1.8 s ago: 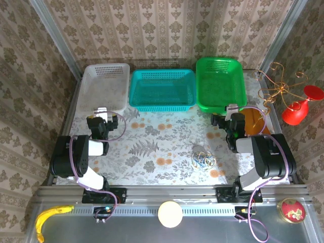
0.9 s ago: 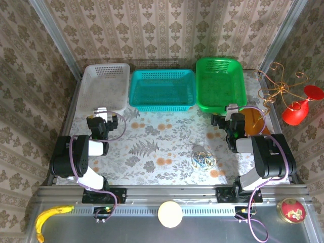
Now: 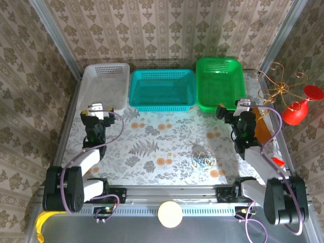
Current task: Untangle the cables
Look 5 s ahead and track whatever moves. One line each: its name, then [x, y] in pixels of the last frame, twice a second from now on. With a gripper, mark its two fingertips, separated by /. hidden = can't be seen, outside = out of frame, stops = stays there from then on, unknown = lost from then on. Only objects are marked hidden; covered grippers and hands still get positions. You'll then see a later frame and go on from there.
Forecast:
yellow cable: [206, 159] [206, 159] [206, 159] [205, 159] [190, 153] [187, 151] [186, 150] [186, 150] [185, 149] [182, 144] [180, 138]
yellow cable: [200, 161] [200, 161] [200, 161] [200, 161] [190, 161] [188, 161] stops
blue cable: [203, 161] [203, 161] [203, 161] [203, 161] [190, 160] [189, 158] stops
pale yellow and white cable bundle: [205, 160] [205, 160] [205, 160] [204, 160] [191, 158] [189, 156] stops
robot's left gripper: [89, 110]/[108, 108] [87, 106]/[107, 102] [121, 118]/[140, 120] [141, 125]/[159, 131] [138, 125]/[157, 129] [137, 127]/[156, 129] [138, 127]/[156, 130] [138, 127]/[157, 129] [139, 127]/[158, 130] [140, 127]/[158, 130] [140, 131]/[158, 134]
robot's right gripper: [222, 105]/[240, 106] [220, 113]/[234, 119] [209, 139]/[221, 144] [208, 153]/[222, 159] [179, 141]/[192, 147] [173, 132]/[186, 136] [190, 143]/[197, 146] [185, 143]/[191, 146] [181, 139]/[186, 142] [182, 135]/[182, 136] [178, 128]/[178, 128]

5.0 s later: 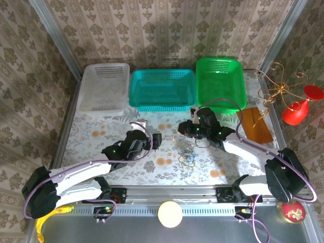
yellow cable: [180, 138] [179, 137] [180, 135] [179, 130] [172, 102] [164, 95] [157, 95] stops
yellow cable: [187, 161] [187, 161] [187, 161] [187, 161] [187, 161] [187, 161] [187, 161] [187, 161] [187, 161] [187, 161] [175, 156]
blue cable: [189, 157] [189, 157] [189, 157] [189, 157] [189, 157] [189, 157] [189, 157] [189, 157] [189, 157] [189, 157] [176, 152]
pale yellow and white cable bundle: [188, 156] [188, 156] [188, 156] [188, 156] [188, 156] [188, 156] [188, 156] [188, 156] [188, 156] [188, 156] [176, 151]
robot's left gripper: [140, 131]/[158, 133] [145, 131]/[160, 134] [160, 131]/[172, 137] [172, 130]/[178, 133] [162, 132]/[173, 137] [135, 129]/[151, 130] [130, 131]/[145, 129] [128, 130]/[144, 128] [133, 133]/[148, 132] [143, 131]/[159, 131] [147, 133]/[163, 133]
robot's right gripper: [178, 128]/[178, 128] [176, 127]/[177, 127] [177, 123]/[177, 124] [176, 120]/[176, 120] [170, 97]/[170, 97] [160, 77]/[160, 77] [155, 83]/[160, 84] [158, 86]/[166, 86] [184, 137]/[192, 137] [190, 157]/[199, 159] [170, 141]/[178, 142]

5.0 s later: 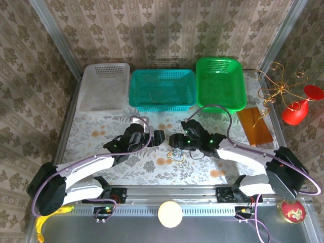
yellow cable: [175, 156] [175, 156] [175, 156] [175, 156] hidden [174, 146] [174, 144] [174, 142] [174, 128] [172, 106] [168, 88]
robot's left gripper: [147, 133]/[163, 133] [147, 131]/[162, 130] [136, 129]/[151, 126] [132, 131]/[147, 127] [132, 131]/[147, 128] [138, 132]/[152, 131] [153, 141]/[165, 145] [168, 139]/[179, 147] [175, 139]/[180, 143] [176, 142]/[179, 144] [167, 128]/[178, 133]
robot's right gripper: [170, 141]/[178, 142] [187, 157]/[192, 157] [173, 161]/[178, 159] [173, 162]/[178, 159] [176, 161]/[176, 161] [171, 146]/[171, 146] [172, 137]/[172, 137] [174, 134]/[174, 134] [172, 127]/[173, 127] [168, 102]/[169, 102] [164, 74]/[164, 74]

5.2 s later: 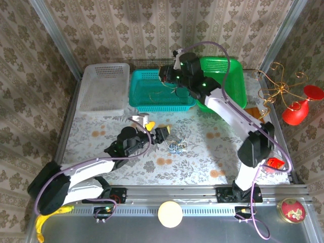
yellow cable: [167, 83] [160, 89] [159, 95] stops
blue cable: [176, 148] [176, 148] [176, 148] [176, 148] [176, 148] [176, 148] [176, 148] [175, 146] [173, 143] [172, 141] [173, 134]
pale yellow and white cable bundle: [177, 145] [177, 145] [177, 145] [177, 145] [177, 145] [177, 145] [176, 145] [175, 143] [173, 141] stops
robot's left gripper: [155, 123]/[168, 126] [130, 118]/[144, 115] [132, 120]/[146, 117] [138, 125]/[152, 123] [147, 133]/[162, 133] [147, 132]/[162, 131] [147, 132]/[162, 131] [148, 133]/[163, 133] [157, 138]/[171, 142] [165, 137]/[173, 140] [172, 138]/[173, 139]
robot's right gripper: [160, 71]/[160, 71] [153, 76]/[154, 76] [155, 87]/[163, 87] [174, 113]/[182, 114] [185, 136]/[190, 137] [180, 139]/[184, 140] [177, 137]/[181, 138] [177, 136]/[177, 136] [173, 132]/[174, 133] [172, 133]/[173, 133] [172, 122]/[172, 122]

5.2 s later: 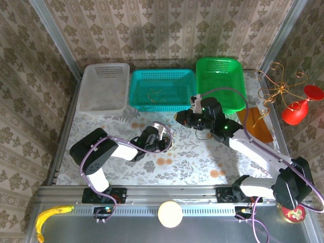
blue cable: [174, 130] [179, 128] [184, 136] [184, 136] [184, 136] [184, 136] [184, 136] [184, 136] [184, 136] [184, 135] [185, 132]
pale yellow and white cable bundle: [171, 139] [172, 137] [179, 137] stops
robot's left gripper: [171, 140]/[172, 141] [169, 139]/[174, 141] [166, 135]/[174, 137] [164, 125]/[174, 129] [173, 121]/[181, 122] [177, 118]/[182, 119] [175, 122]/[180, 122] [177, 122]/[181, 123] [180, 124]/[182, 125] [180, 122]/[180, 122] [182, 115]/[182, 115]
robot's right gripper: [175, 116]/[175, 117] [184, 116]/[184, 116] [186, 115]/[186, 115] [186, 115]/[186, 116] [186, 117]/[186, 117] [186, 117]/[186, 117] [186, 117]/[186, 117] [185, 117]/[186, 117] [185, 117]/[186, 117] [184, 121]/[190, 124] [184, 132]/[192, 133]

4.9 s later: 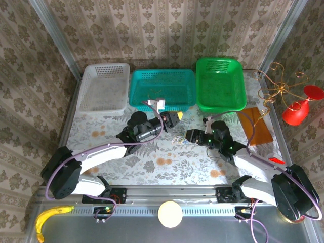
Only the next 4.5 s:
blue cable: [185, 133] [185, 131] [175, 103] [124, 67] [111, 72] [111, 83] [110, 92] [110, 98] stops
robot's left gripper: [182, 113]/[182, 113] [185, 110]/[185, 111] [156, 66]/[156, 66] [109, 46]/[110, 46] [90, 39]/[90, 39] [88, 52]/[89, 52] [94, 80]/[103, 73] [111, 75]/[125, 72] [160, 121]/[176, 126] [168, 129]/[178, 133]
robot's right gripper: [186, 133]/[194, 135] [183, 129]/[188, 130] [182, 130]/[187, 131] [182, 134]/[188, 135] [179, 133]/[188, 134] [178, 125]/[187, 125] [182, 127]/[191, 127] [186, 133]/[193, 134] [193, 138]/[197, 139] [193, 140]/[196, 140]

